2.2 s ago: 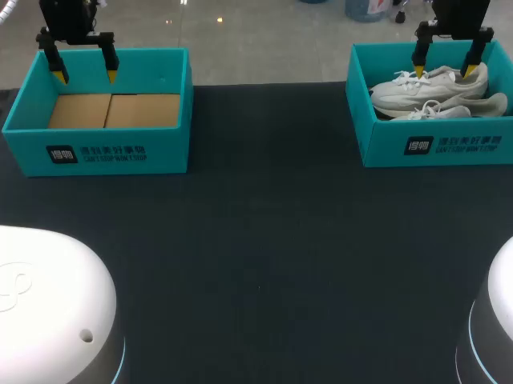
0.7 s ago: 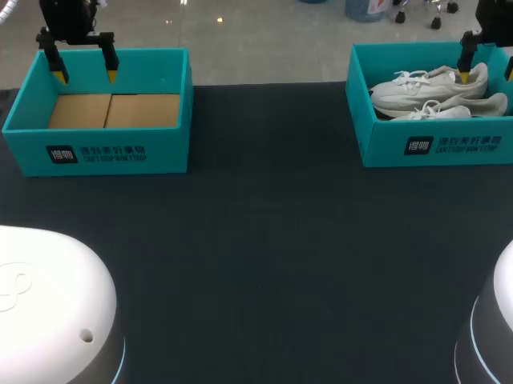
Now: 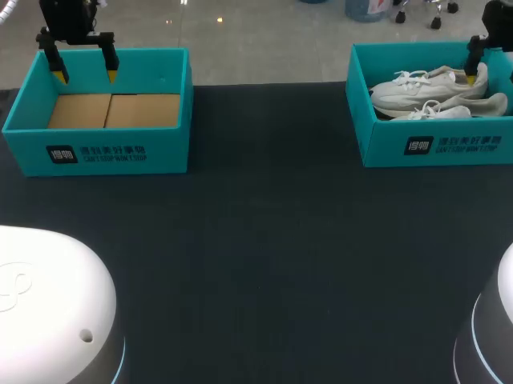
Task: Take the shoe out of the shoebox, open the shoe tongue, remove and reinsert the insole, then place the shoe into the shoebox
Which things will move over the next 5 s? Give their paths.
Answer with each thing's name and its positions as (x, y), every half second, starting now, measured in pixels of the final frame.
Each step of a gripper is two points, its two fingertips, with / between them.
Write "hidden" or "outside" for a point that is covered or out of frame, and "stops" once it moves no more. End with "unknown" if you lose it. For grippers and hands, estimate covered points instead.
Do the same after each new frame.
white sneaker: (443, 121) (443, 121) (443, 121) (443, 121) (443, 121) (442, 118) (449, 104) (459, 78) (463, 64) (459, 58) (432, 76)
robot's right gripper: (470, 85)/(509, 82) (480, 98)/outside (484, 106)/(511, 105) (487, 113)/(510, 112) (488, 120)/(505, 119) (497, 122)/(502, 122) (508, 109)/(511, 109) outside outside outside (511, 71)/outside

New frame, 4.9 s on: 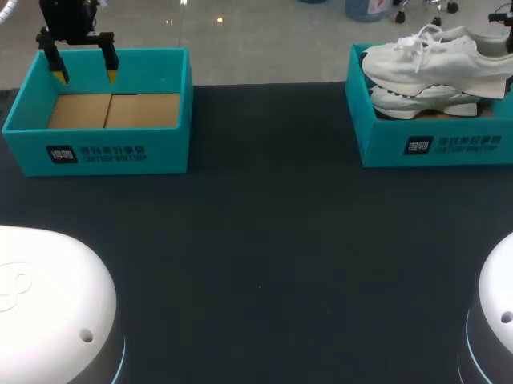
white sneaker: (438, 67) (410, 110) (363, 159) (329, 191) (307, 210) (292, 232) (281, 246) (277, 248) stops
robot's right gripper: outside (487, 103)/(493, 102) (445, 145)/(452, 144) (406, 185)/(412, 184) (388, 200)/(394, 199) (370, 220)/(376, 220) (351, 238)/(357, 237) (333, 240)/(356, 237) (319, 224)/(360, 211) (331, 228)/(360, 201) (354, 221)/(368, 188)

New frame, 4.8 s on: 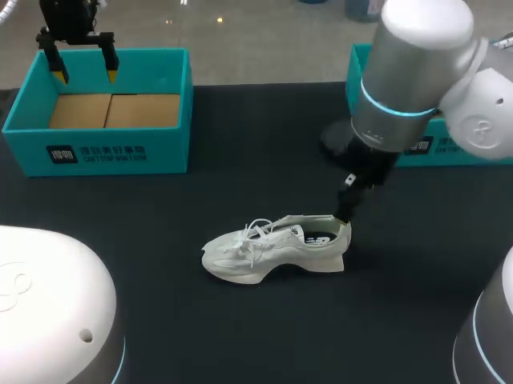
robot's right gripper: (342, 223)/(364, 192) (365, 225)/(366, 189) (389, 231)/(382, 194) (384, 249)/(374, 213) (357, 256)/(347, 221) (341, 264)/(331, 229) (331, 266)/(323, 233) (332, 269)/(327, 236) (329, 271)/(326, 242) stops

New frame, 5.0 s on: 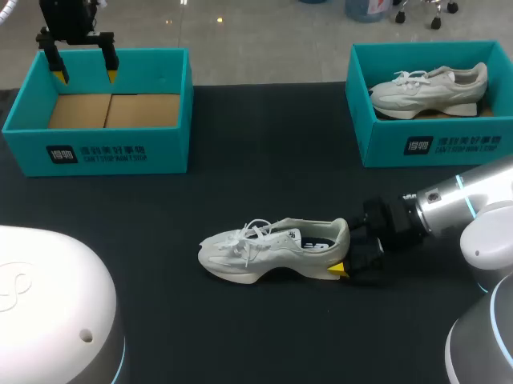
robot's left gripper: (68, 82)/(110, 82) (81, 94)/(123, 91) (109, 122)/(153, 118) (163, 144)/(206, 145) (179, 150)/(222, 151) (205, 171)/(249, 173) (241, 196)/(284, 203) (265, 203)/(303, 218) (274, 211)/(310, 227) (263, 218)/(302, 230) (248, 217)/(289, 223)

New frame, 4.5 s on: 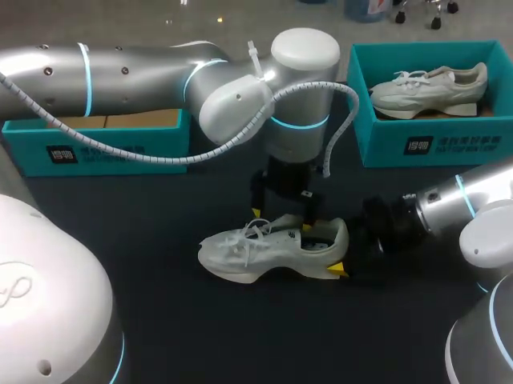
robot's left gripper: (263, 218)/(302, 230) (248, 217)/(289, 223) (249, 218)/(287, 218) (258, 225)/(271, 225) (246, 223)/(249, 222) (226, 230)/(229, 230) (201, 242)/(229, 234) (190, 243)/(232, 231) (190, 225)/(233, 217) (199, 202)/(242, 199) (225, 179)/(260, 190)

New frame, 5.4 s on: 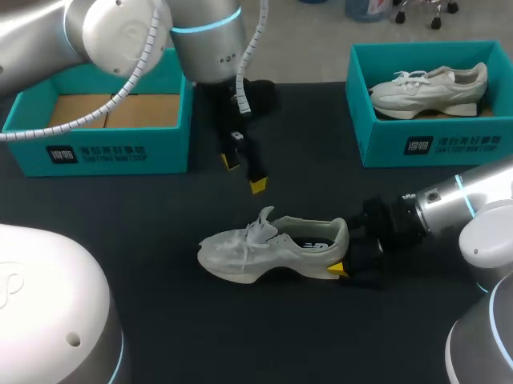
robot's left gripper: (234, 169)/(256, 190) (270, 168)/(272, 187) (297, 197)/(297, 198) (301, 208)/(301, 208) (307, 226)/(306, 226) (306, 241)/(306, 242) (305, 251)/(305, 251) (305, 255)/(303, 260) (305, 257)/(303, 263) (304, 255)/(303, 257) (303, 243)/(302, 245)

